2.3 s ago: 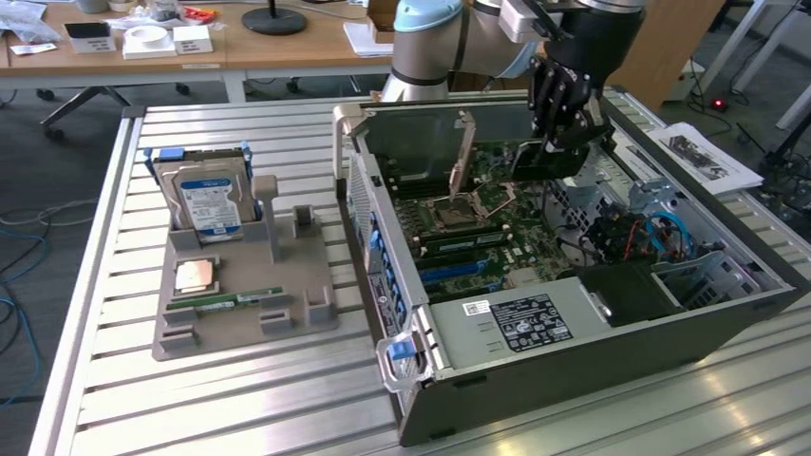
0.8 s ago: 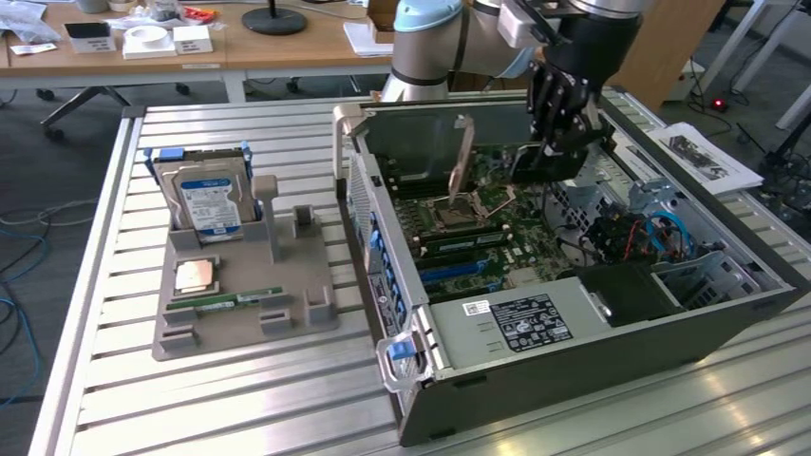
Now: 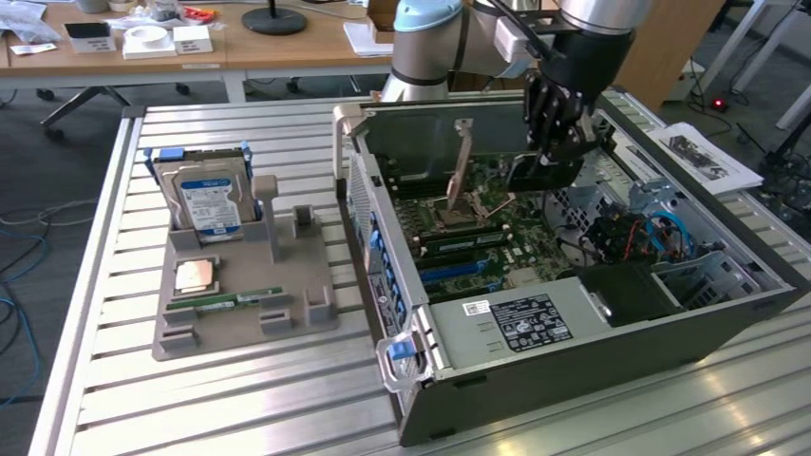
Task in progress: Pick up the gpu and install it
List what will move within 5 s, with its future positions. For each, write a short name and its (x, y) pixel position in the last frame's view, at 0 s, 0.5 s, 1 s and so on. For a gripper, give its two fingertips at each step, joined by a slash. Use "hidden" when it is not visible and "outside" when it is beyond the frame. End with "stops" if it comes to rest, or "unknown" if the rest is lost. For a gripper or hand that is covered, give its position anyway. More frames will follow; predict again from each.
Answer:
graphics card with metal bracket: (517, 172) (515, 178) (513, 182) (512, 187) (511, 190) (511, 193) (511, 196) (512, 199) (510, 201) (508, 204) (504, 206)
gripper: (531, 164)/(537, 173) (529, 169)/(535, 179) (527, 175)/(533, 184) (526, 179)/(531, 188) (524, 183)/(529, 193) (523, 186)/(528, 196) (524, 188)/(529, 198) (526, 192)/(531, 201) (527, 195)/(533, 205) (525, 197)/(531, 207) (520, 198)/(525, 208)

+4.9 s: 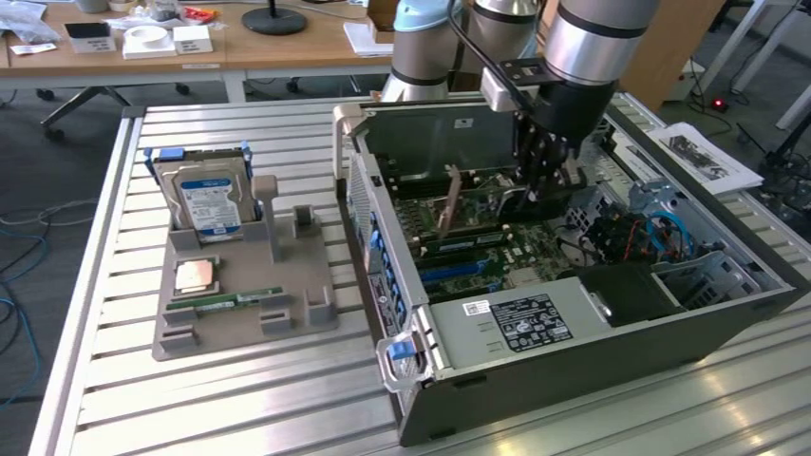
graphics card with metal bracket: (506, 205) (499, 209) (495, 212) (491, 215) (487, 218) (483, 221) (479, 223) (477, 226) (475, 228) stops
gripper: (521, 198)/(526, 208) (515, 200)/(520, 210) (511, 203)/(516, 213) (507, 207)/(512, 217) (503, 209)/(508, 220) (498, 212)/(503, 222) (495, 214)/(499, 225) (491, 217)/(496, 227) (490, 219)/(495, 229) stops

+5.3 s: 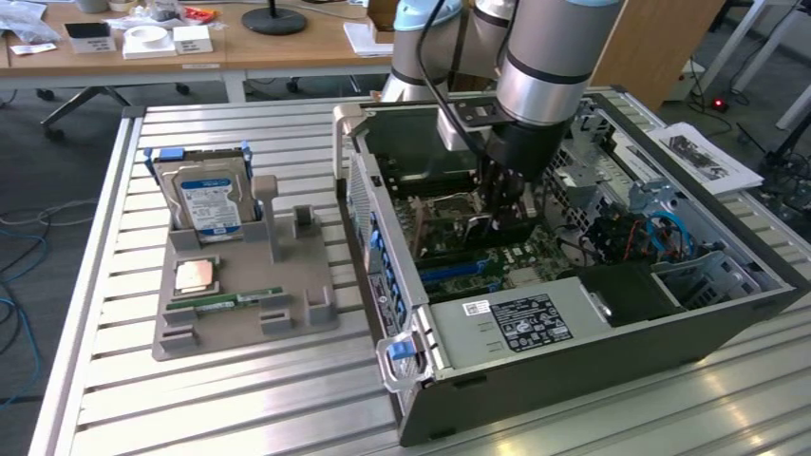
graphics card with metal bracket: (473, 234) (471, 236) (470, 238) (469, 240) (467, 241) (465, 242) (464, 243) stops
gripper: (487, 224)/(492, 235) (485, 226)/(490, 237) (484, 229)/(488, 239) (482, 231)/(487, 241) (480, 232)/(485, 242) (478, 233)/(483, 244) (477, 235)/(481, 245) stops

